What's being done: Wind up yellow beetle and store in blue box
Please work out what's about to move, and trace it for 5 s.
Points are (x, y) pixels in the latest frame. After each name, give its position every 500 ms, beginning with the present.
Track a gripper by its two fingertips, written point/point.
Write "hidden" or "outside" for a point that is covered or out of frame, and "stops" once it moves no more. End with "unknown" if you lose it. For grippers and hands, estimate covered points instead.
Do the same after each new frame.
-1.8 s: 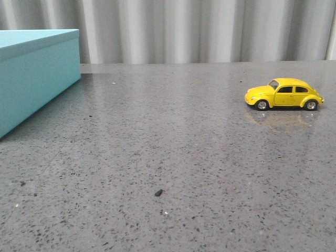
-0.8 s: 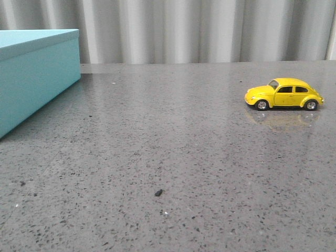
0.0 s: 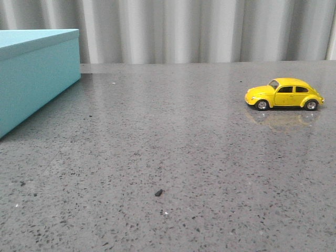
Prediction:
robot's right gripper: outside outside outside outside outside outside (284, 46)/(284, 46) (271, 67)/(271, 67) (269, 75)/(269, 75) (268, 79)/(268, 79) (273, 80)/(273, 80)

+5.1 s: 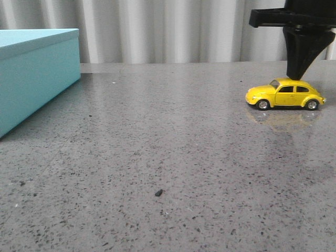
yellow toy beetle car: (286, 94) (302, 94) (316, 94) (283, 93) (157, 93) (82, 93) stops
robot's left gripper: outside outside outside outside outside outside outside outside (75, 14)/(81, 30) (89, 44)/(90, 64) (88, 70)/(86, 92)
robot's right gripper: (277, 80)/(277, 80) (289, 81)/(289, 81) (308, 82)/(308, 82) (329, 91)/(329, 91) (324, 15)/(324, 15) outside outside outside outside outside outside

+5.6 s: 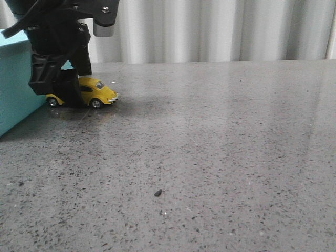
yellow toy beetle car: (82, 93) (82, 93) (85, 91) (85, 86) (99, 35) hidden hidden hidden hidden hidden hidden
robot's left gripper: (90, 77)/(86, 99) (93, 81)/(88, 103) (93, 83)/(90, 96) (94, 74)/(92, 86) (106, 11)/(106, 22) outside outside (9, 67)/(16, 70) (8, 67)/(20, 71) (6, 38)/(15, 39) outside

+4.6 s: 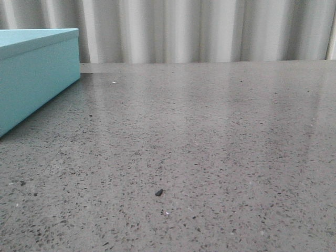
robot's left gripper: (8, 23)/(12, 24) outside outside outside outside outside outside outside outside stops

